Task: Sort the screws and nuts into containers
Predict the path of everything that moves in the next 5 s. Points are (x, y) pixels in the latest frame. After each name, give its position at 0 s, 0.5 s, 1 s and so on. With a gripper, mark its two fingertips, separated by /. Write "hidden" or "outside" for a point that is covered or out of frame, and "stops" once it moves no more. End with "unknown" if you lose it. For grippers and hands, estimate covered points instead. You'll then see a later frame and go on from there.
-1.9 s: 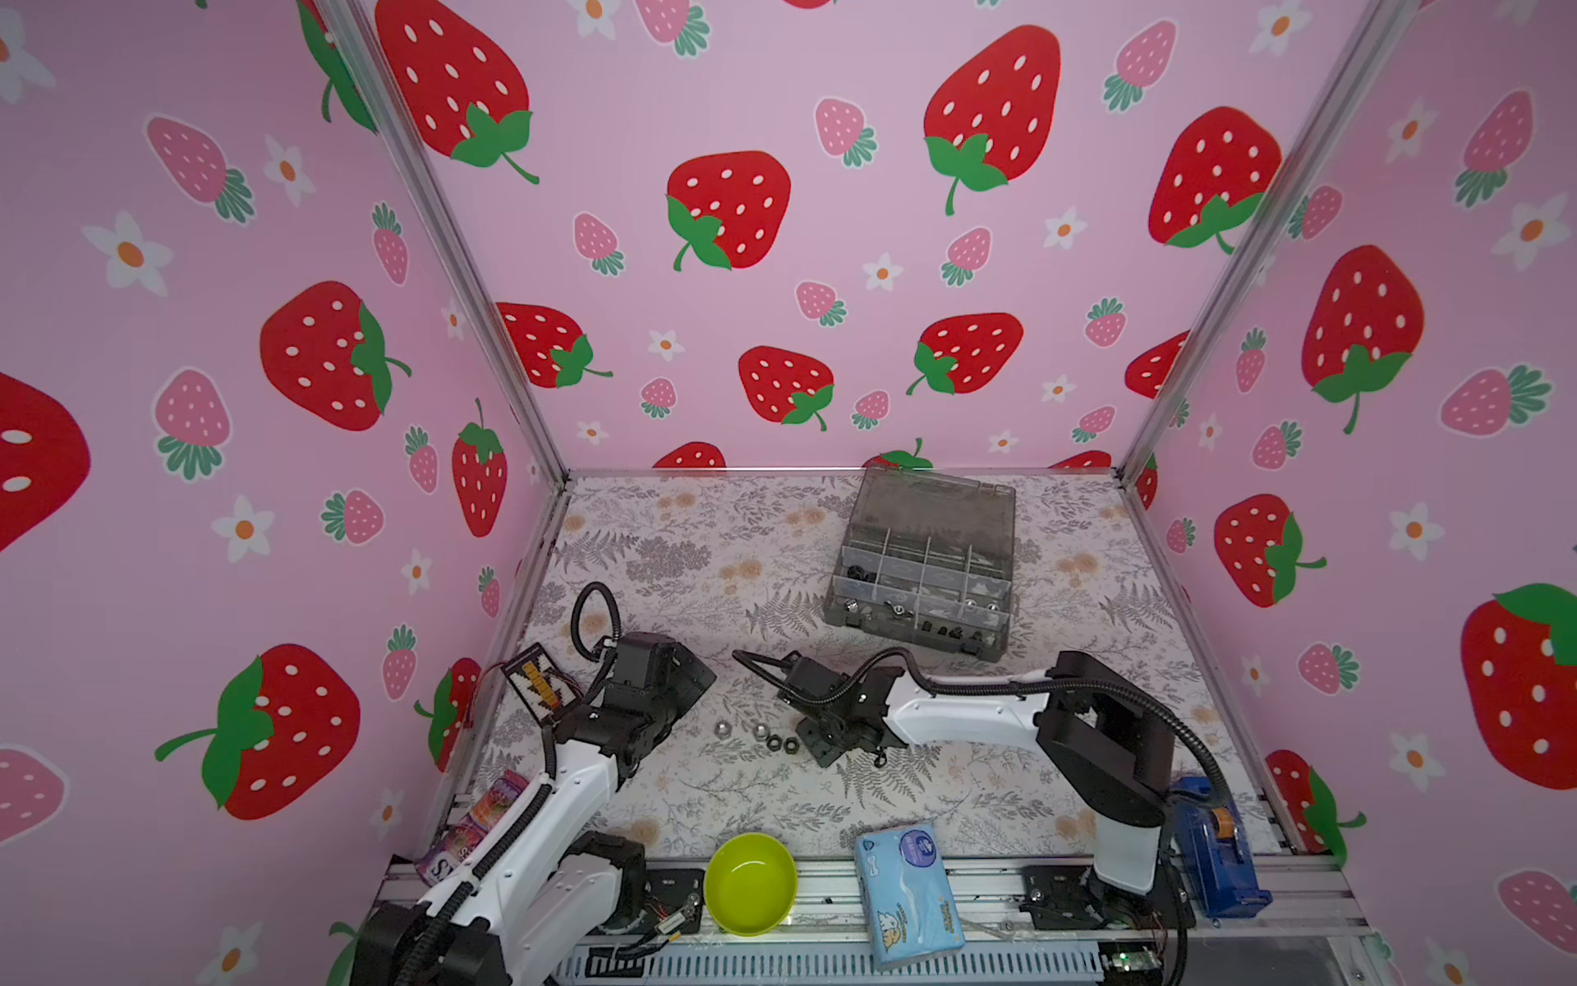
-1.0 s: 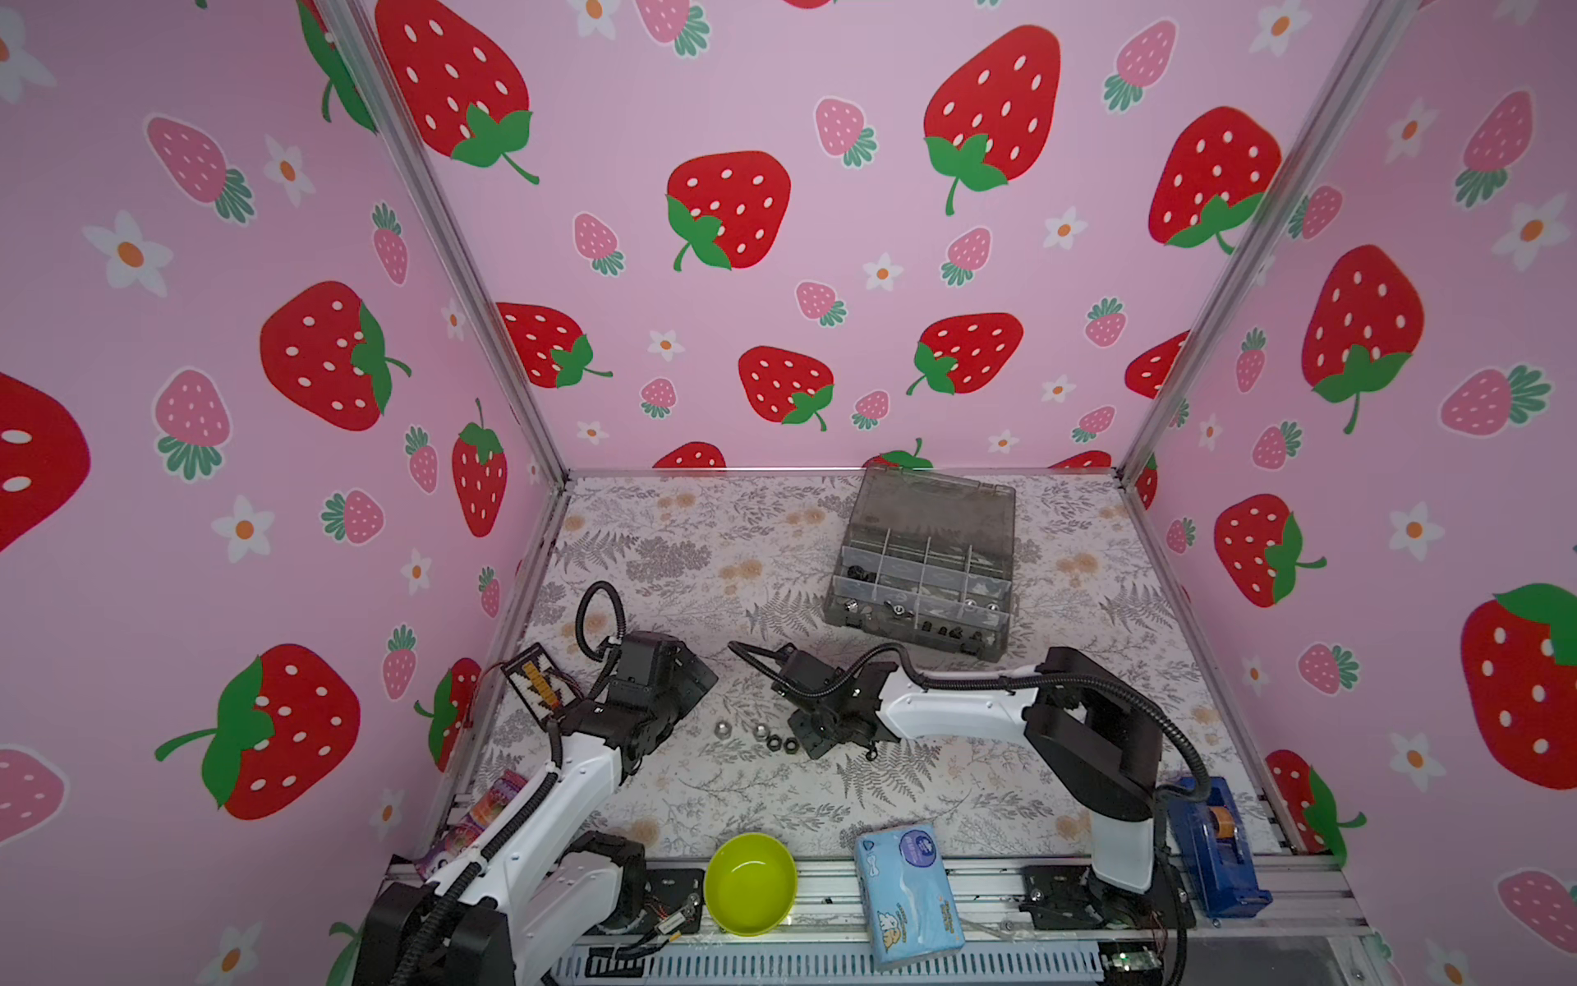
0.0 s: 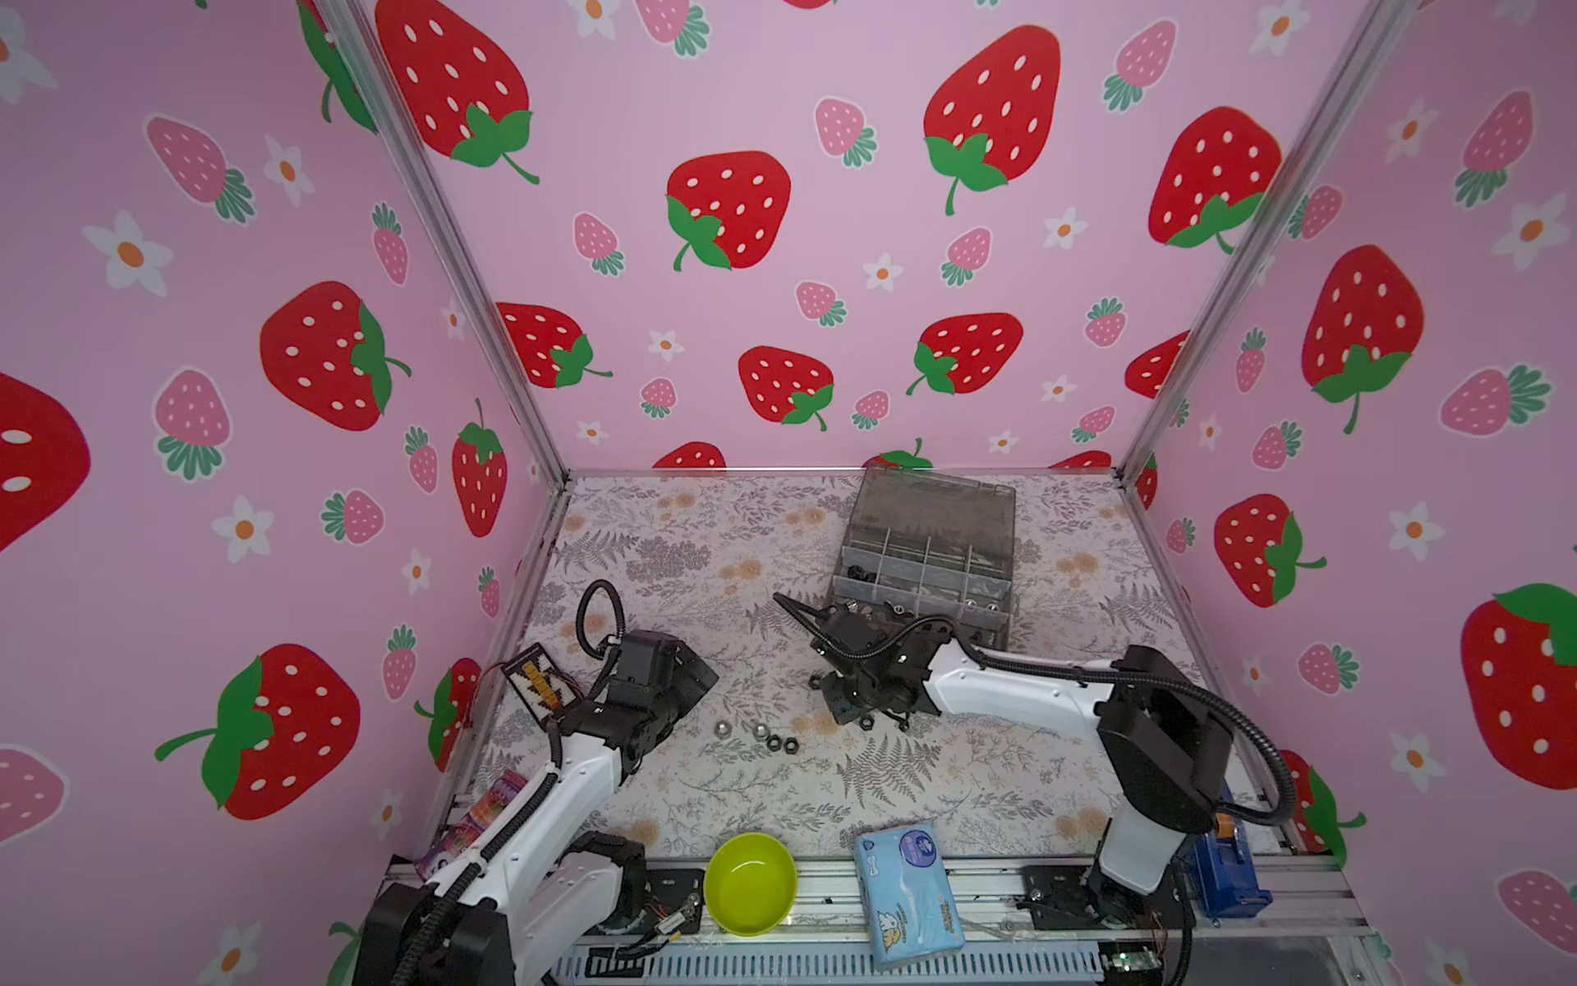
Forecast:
robot's left gripper: (661, 709)/(703, 665) (660, 705)/(704, 663) (660, 703)/(705, 662) (660, 703)/(705, 662) (660, 701)/(705, 661) (660, 701)/(705, 660) (649, 706)/(693, 663) (613, 727)/(652, 675) stops
robot's right gripper: (834, 693)/(846, 688) (925, 597)/(937, 597) (981, 581)/(993, 583) (985, 584)/(997, 586) (984, 589)/(996, 590) (975, 588)/(999, 590) (887, 599)/(911, 595) (785, 720)/(808, 702) (755, 754)/(779, 729) (758, 727)/(778, 709) (758, 722)/(776, 707)

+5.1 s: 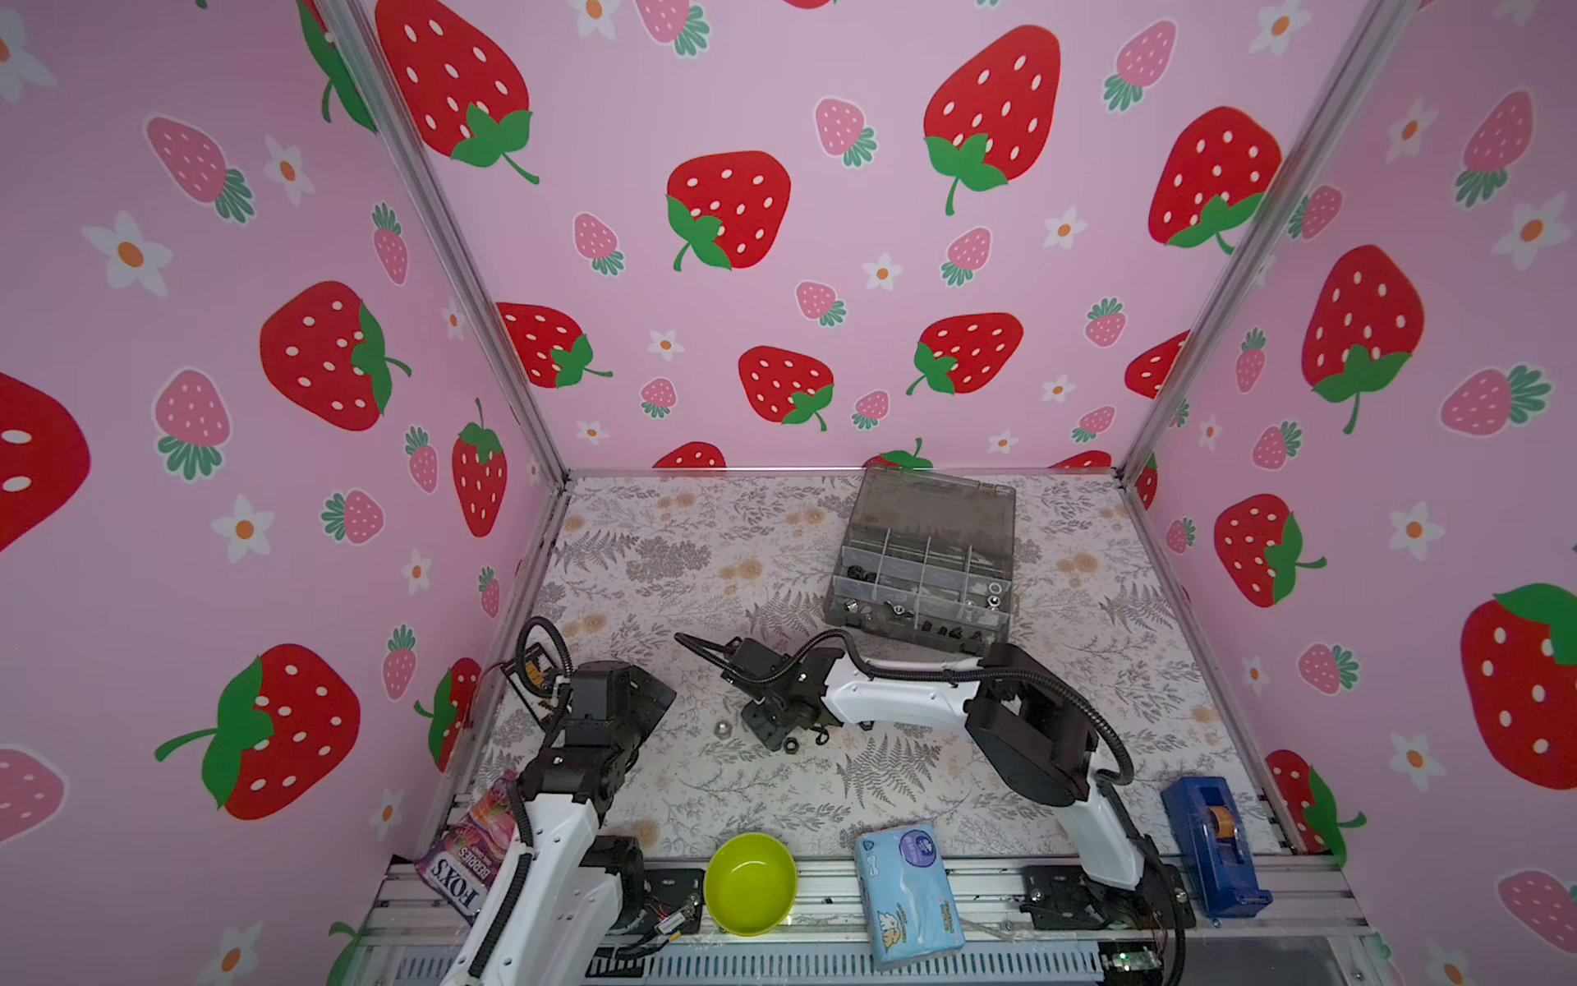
robot's left gripper: (618, 734)/(655, 682) (619, 735)/(656, 682) (621, 735)/(657, 682) (622, 731)/(658, 679) (625, 730)/(666, 681) (670, 697)/(723, 664) (673, 695)/(727, 664) (669, 694)/(723, 663) (666, 694)/(721, 662) (632, 714)/(679, 669) (598, 738)/(638, 683)
robot's right gripper: (758, 722)/(776, 708) (762, 723)/(779, 710) (768, 724)/(784, 713) (771, 722)/(782, 714) (807, 709)/(818, 703) (907, 622)/(920, 620) (989, 587)/(1002, 589) (983, 591)/(995, 593) (973, 585)/(997, 588) (854, 637)/(883, 627) (744, 740)/(770, 715)

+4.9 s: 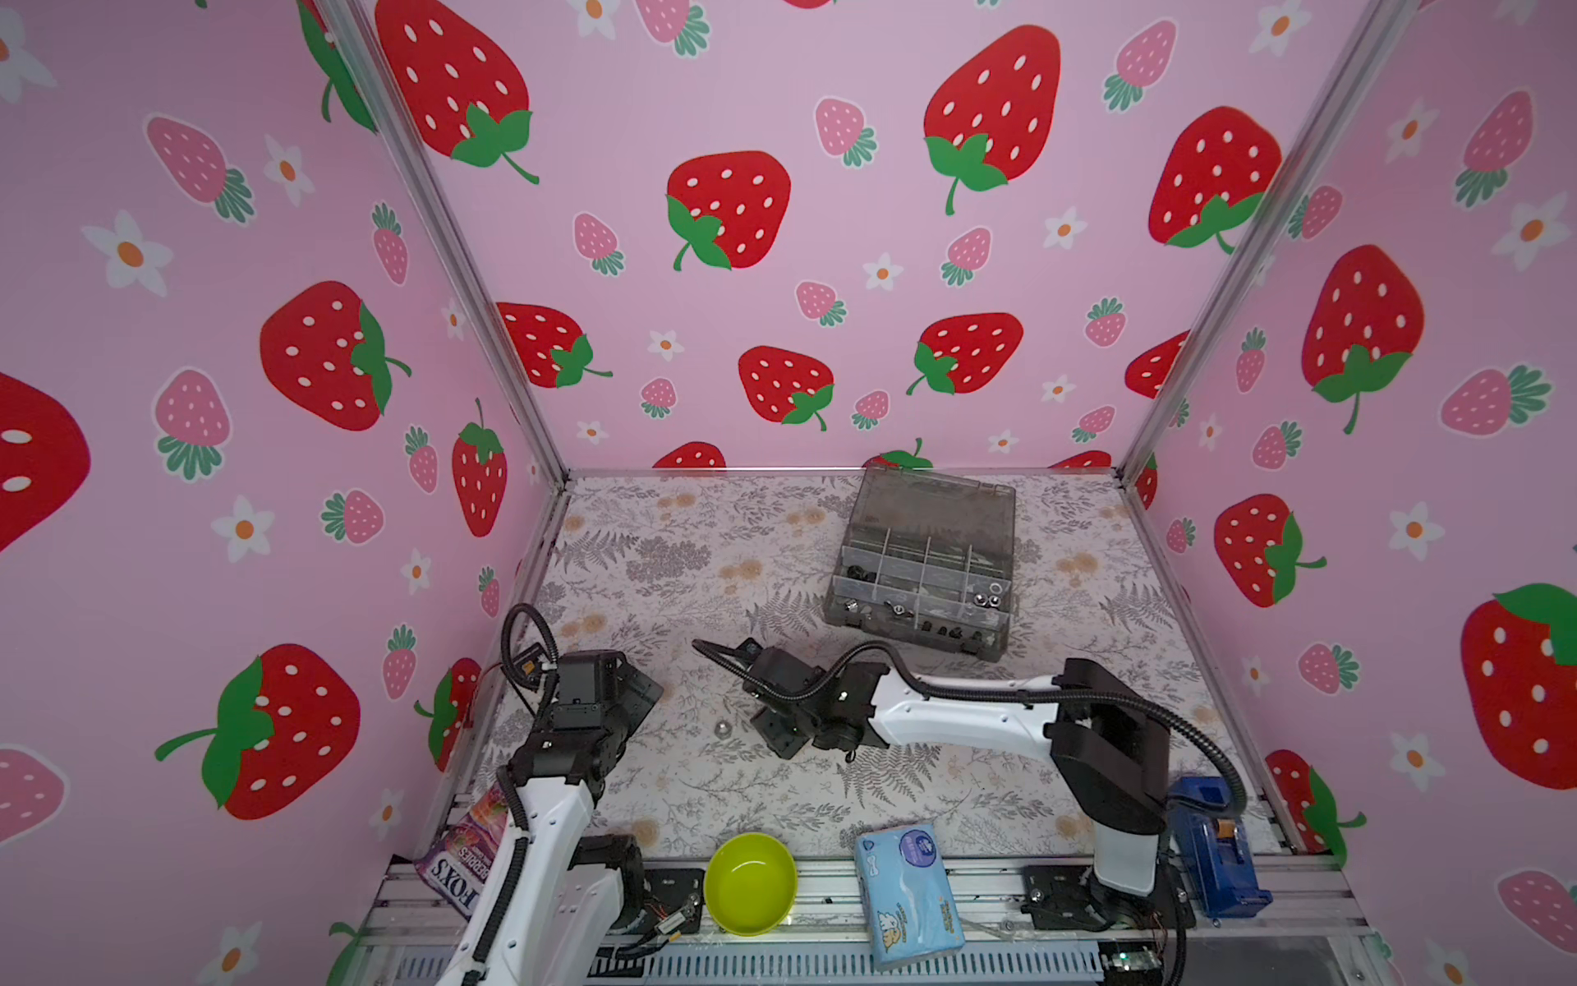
robot's left gripper: (601, 735)/(641, 681) (595, 743)/(634, 687) (597, 743)/(636, 687) (599, 744)/(638, 688) (601, 743)/(640, 688) (602, 742)/(640, 687) (602, 742)/(641, 687) (603, 741)/(641, 686) (605, 738)/(643, 684) (625, 728)/(664, 678) (668, 702)/(713, 663)
robot's right gripper: (759, 727)/(786, 704) (729, 757)/(754, 729) (729, 717)/(753, 698) (727, 705)/(747, 690) (727, 703)/(746, 689) (731, 702)/(746, 692) (735, 702)/(751, 691) (736, 702)/(749, 693) (754, 705)/(766, 697) (791, 686)/(803, 679) (913, 604)/(927, 603)

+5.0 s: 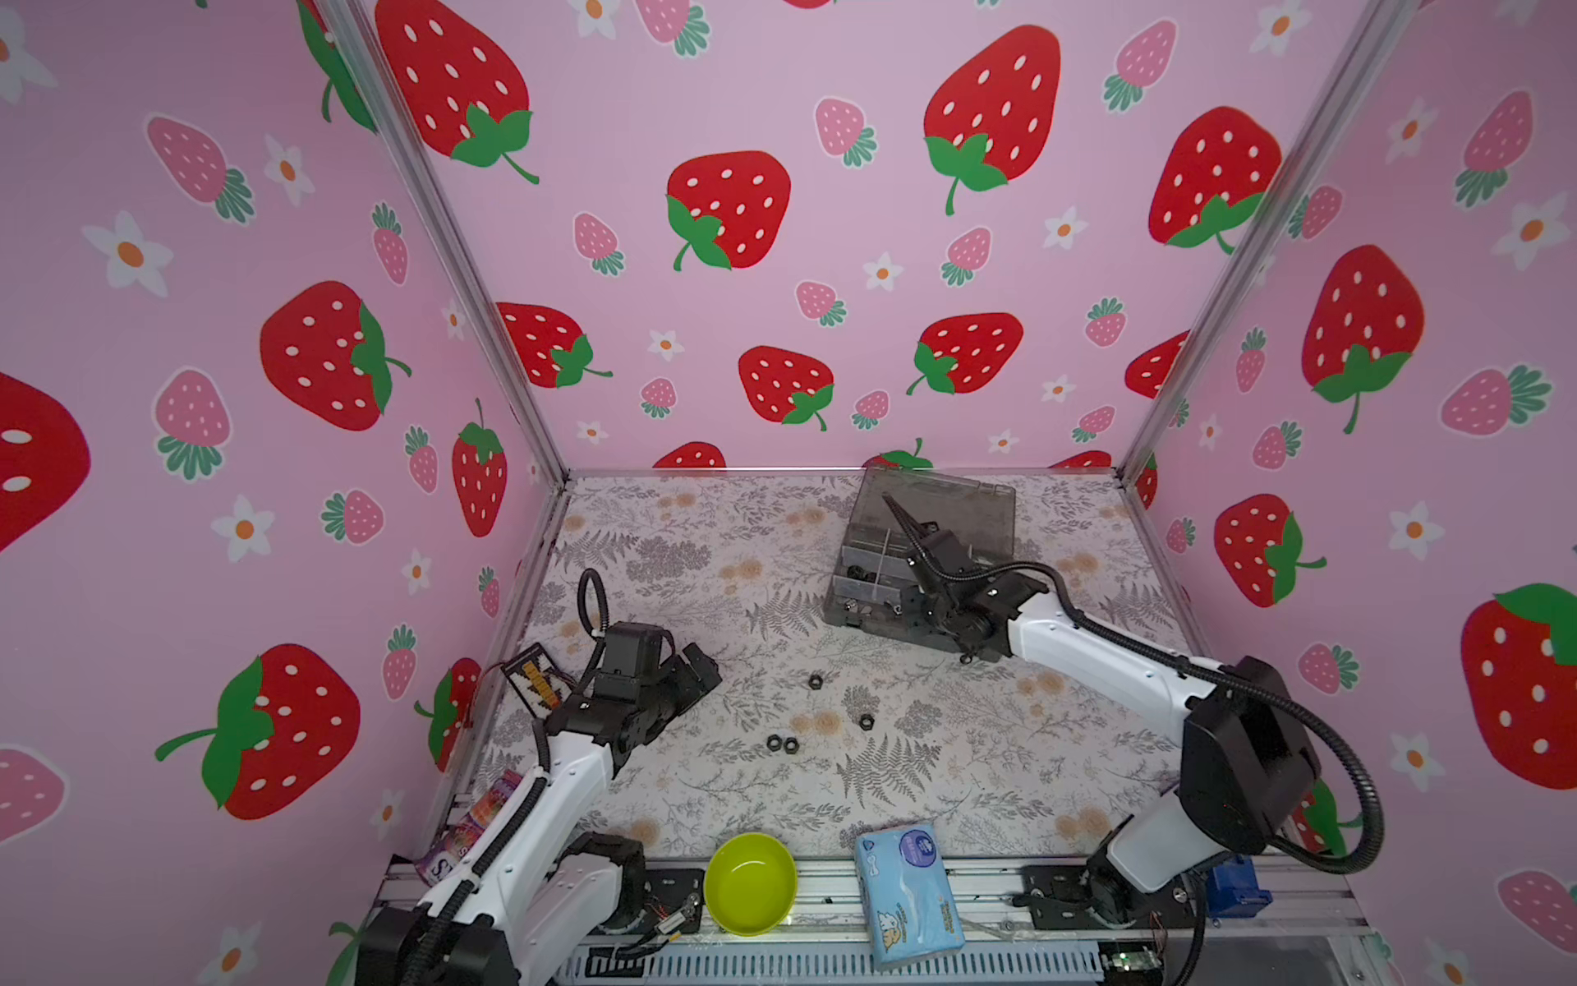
robot's right gripper: (913, 604)/(927, 603) (984, 587)/(998, 589) (980, 589)/(996, 591) (977, 583)/(1004, 587) (901, 669)/(929, 665) (856, 734)/(885, 723) stops

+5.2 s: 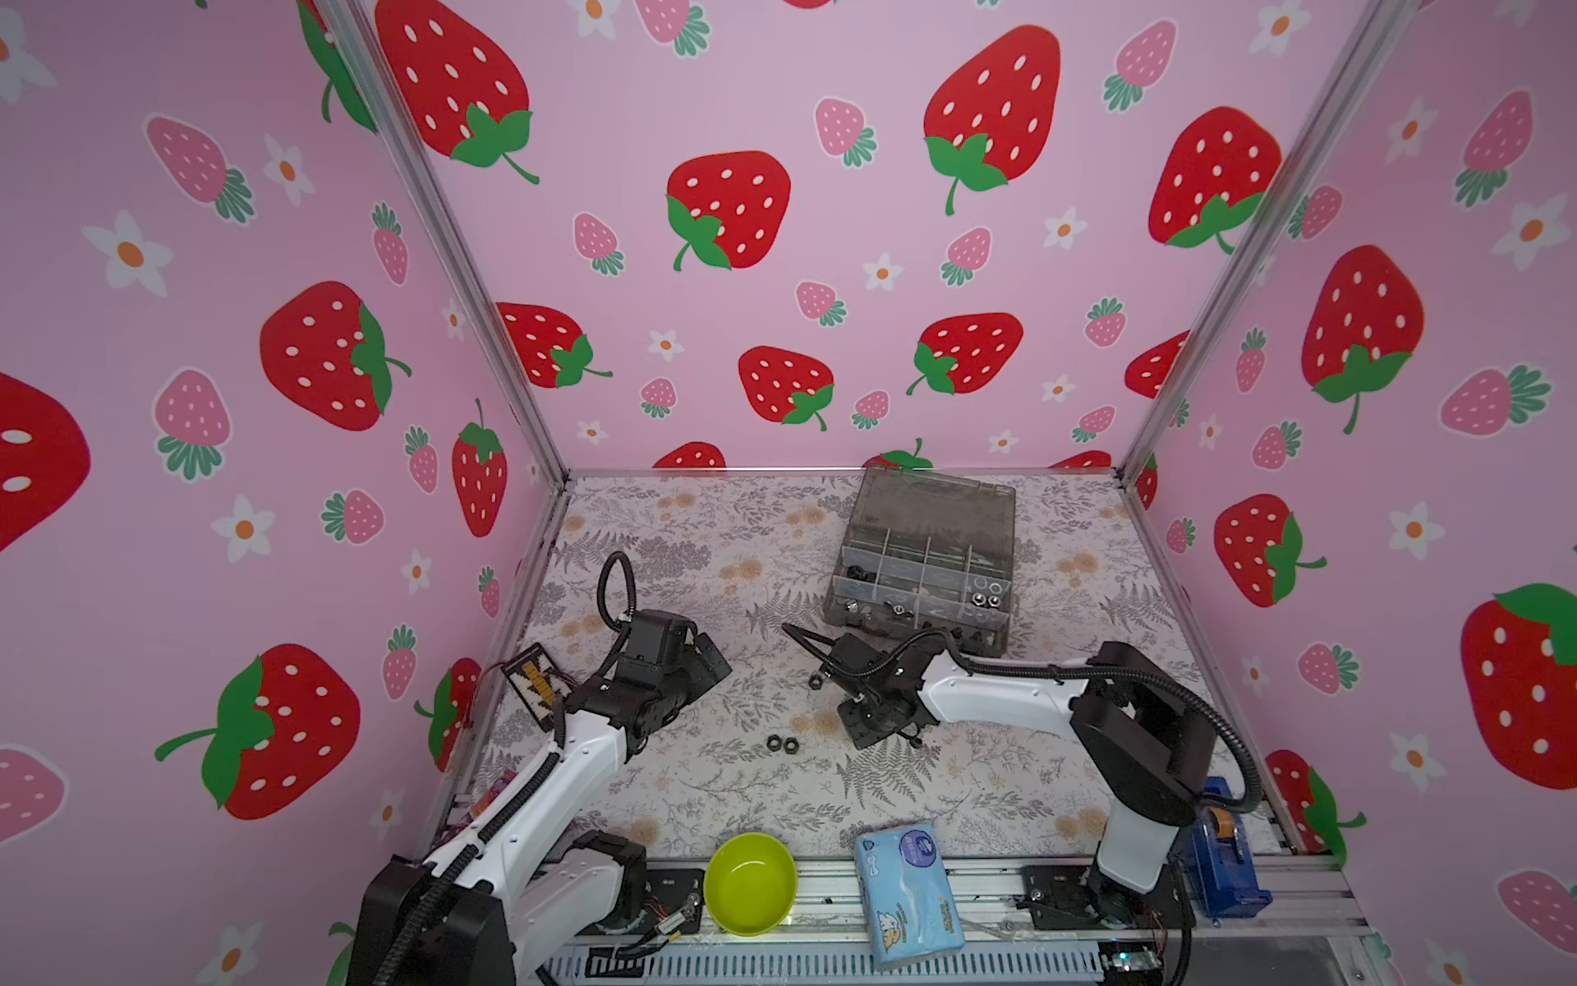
robot's right gripper: (857, 731)/(874, 724) (860, 729)/(870, 725) (904, 643)/(916, 641) (940, 575)/(951, 575) (943, 579)/(955, 579) (934, 576)/(957, 576) (853, 620)/(879, 611) (814, 689)/(836, 677) (804, 688)/(824, 677) (807, 686)/(818, 681) (820, 688)/(831, 683)

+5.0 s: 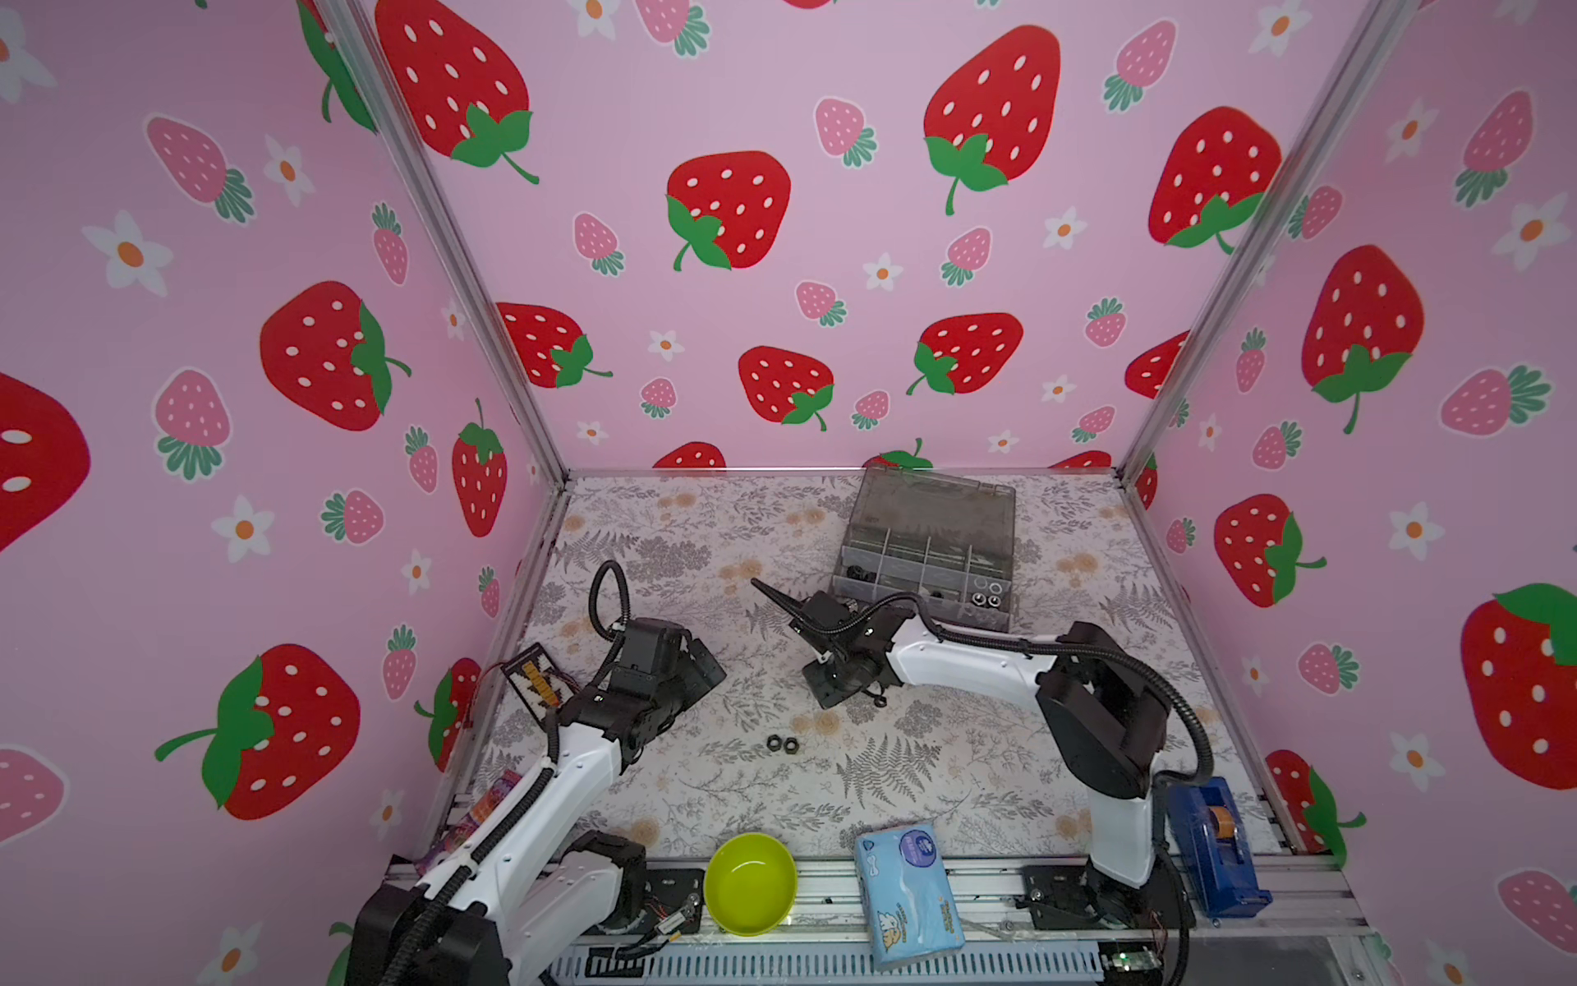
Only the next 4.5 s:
robot's left gripper: (664, 698)/(711, 659) (664, 698)/(711, 659) (664, 698)/(711, 659) (664, 698)/(711, 659) (664, 698)/(711, 659) (663, 697)/(710, 658) (647, 708)/(692, 664) (636, 716)/(679, 669) stops
robot's right gripper: (821, 685)/(831, 680) (872, 627)/(883, 625) (946, 584)/(957, 584) (940, 582)/(950, 582) (926, 585)/(944, 585) (915, 581)/(936, 578) (835, 682)/(857, 670) (794, 747)/(813, 730) (779, 757)/(798, 739) (786, 755)/(802, 739)

